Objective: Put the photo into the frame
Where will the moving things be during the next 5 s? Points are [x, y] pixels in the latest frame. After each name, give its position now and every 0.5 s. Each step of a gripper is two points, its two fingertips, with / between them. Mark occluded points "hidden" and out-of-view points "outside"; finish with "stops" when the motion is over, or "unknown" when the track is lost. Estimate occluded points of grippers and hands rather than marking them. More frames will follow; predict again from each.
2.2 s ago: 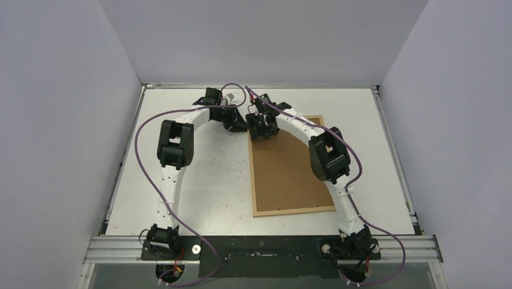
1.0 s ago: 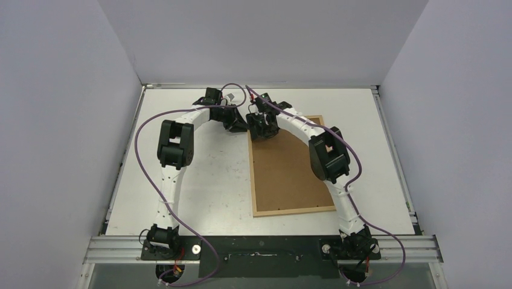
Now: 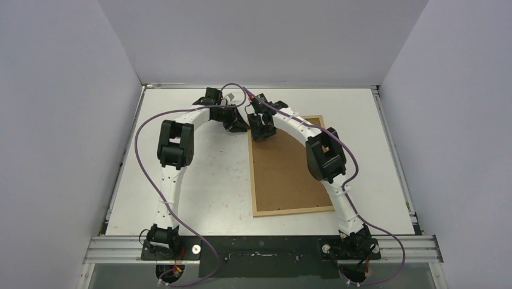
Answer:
robot's left gripper: [248, 130]/[250, 128] [248, 130]/[250, 128] [248, 130]/[250, 128] [248, 130]/[250, 128] [248, 130]/[250, 128] [244, 133]/[246, 131] [225, 135]/[227, 132] [222, 135]/[226, 132] [237, 126]/[243, 122] [241, 107]/[249, 105] [252, 108]/[258, 106]
robot's right gripper: [256, 140]/[265, 138] [256, 141]/[266, 138] [254, 140]/[266, 138] [254, 140]/[265, 138] [254, 140]/[265, 138] [254, 142]/[265, 139] [253, 139]/[265, 136] [289, 117]/[302, 120] [317, 128]/[335, 135] [335, 149]/[352, 160] [338, 174]/[350, 192]

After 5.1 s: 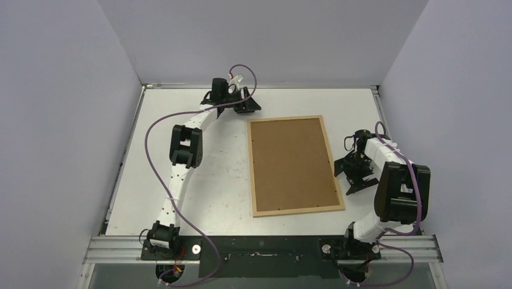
wooden picture frame: [292, 164] [281, 164] [273, 168] [270, 175] [268, 180] [268, 180] [268, 180] [267, 178] [270, 173] [284, 171] [294, 173]
robot's left gripper: [255, 110]/[261, 108] [251, 119]/[253, 118] [227, 133]/[230, 130] [221, 145]/[225, 143] [216, 133]/[224, 131] [236, 130]/[245, 132] [238, 133]/[246, 137] [241, 135]/[245, 136] [225, 139]/[229, 139] [236, 151]/[239, 149] [242, 158]/[245, 156]
robot's right gripper: [336, 176]/[348, 194] [323, 167]/[337, 184] [295, 143]/[313, 151] [280, 126]/[290, 128] [267, 130]/[279, 130] [298, 116]/[310, 123] [300, 116]/[312, 123] [301, 117]/[313, 124] [298, 118]/[310, 126] [279, 134]/[293, 139] [254, 165]/[272, 165]

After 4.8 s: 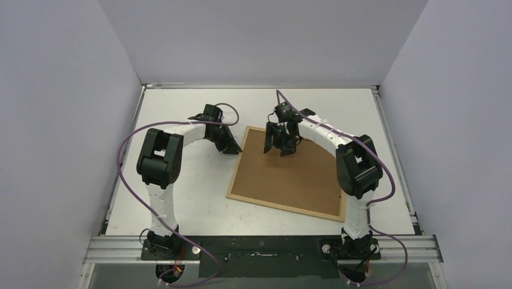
robot's left gripper: [239, 153]/[242, 151] [243, 161]/[244, 160] [241, 164]/[241, 163] [240, 165]/[241, 164] [240, 165]/[241, 164] [240, 166]/[241, 165] [240, 166]/[241, 165] [240, 166]/[241, 165] [239, 166]/[241, 165] [240, 166]/[244, 162] [244, 165]/[246, 163]
robot's right gripper: [265, 152]/[280, 155] [246, 167]/[264, 168] [248, 171]/[266, 172] [246, 175]/[266, 174] [246, 176]/[266, 174] [245, 177]/[266, 174] [246, 178]/[265, 175] [251, 175]/[262, 174] [249, 163]/[263, 164] [250, 147]/[265, 148] [252, 148]/[266, 149]

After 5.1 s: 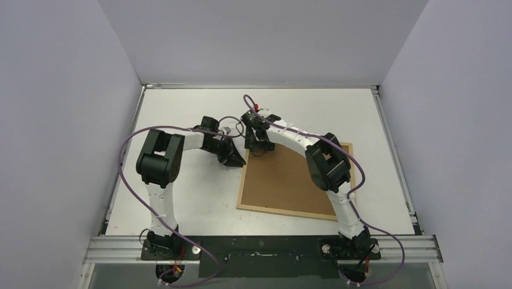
robot's right gripper: [252, 148]/[266, 149] [250, 144]/[264, 147] [250, 145]/[264, 146] [250, 147]/[264, 147] [251, 146]/[260, 146] [252, 146]/[255, 145] [253, 146]/[255, 146] [253, 147]/[259, 146] [254, 147]/[262, 146] [258, 147]/[268, 147] [253, 147]/[267, 147]

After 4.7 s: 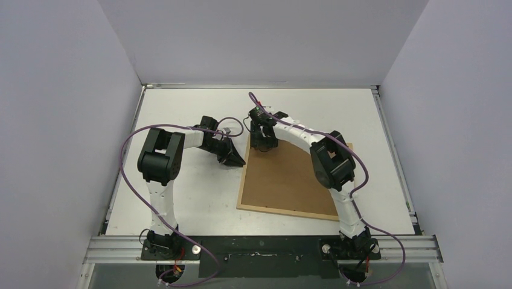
robot's right gripper: [255, 147]/[267, 147] [253, 147]/[267, 147] [252, 148]/[267, 147] [252, 148]/[263, 147] [257, 157]/[272, 156] [243, 178]/[257, 175] stops

